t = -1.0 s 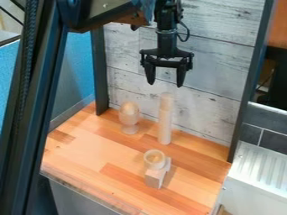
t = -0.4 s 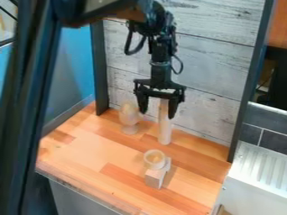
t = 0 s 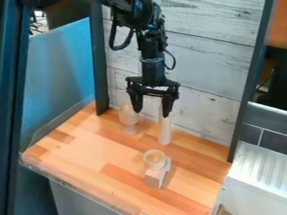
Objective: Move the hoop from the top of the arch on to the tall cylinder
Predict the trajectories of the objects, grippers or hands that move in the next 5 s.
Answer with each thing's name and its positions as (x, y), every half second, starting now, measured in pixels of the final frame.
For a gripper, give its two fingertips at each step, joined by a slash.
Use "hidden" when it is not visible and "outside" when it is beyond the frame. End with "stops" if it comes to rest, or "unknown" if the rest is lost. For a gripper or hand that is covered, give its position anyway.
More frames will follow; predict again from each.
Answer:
wooden hoop: (154, 159) (154, 159) (154, 159) (154, 159) (154, 159) (154, 159) (154, 159) (154, 158) (157, 148) (162, 129) (165, 106)
black robot gripper: (138, 113)/(165, 118) (139, 132)/(167, 140) (143, 146)/(171, 156) (141, 148)/(168, 160) (137, 145)/(165, 156) (137, 145)/(164, 154) (136, 152)/(164, 161) (139, 154)/(165, 164) (143, 147)/(167, 154) (149, 129)/(172, 134) (152, 106)/(176, 110)

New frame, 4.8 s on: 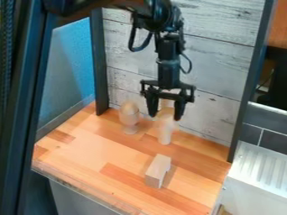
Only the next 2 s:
wooden hoop: (166, 117) (164, 89) (165, 90) (169, 93) (170, 101)
black robot gripper: (153, 117)/(177, 121) (151, 90)/(176, 93) (153, 91)/(177, 94) (156, 93)/(180, 98) (157, 92)/(183, 97)

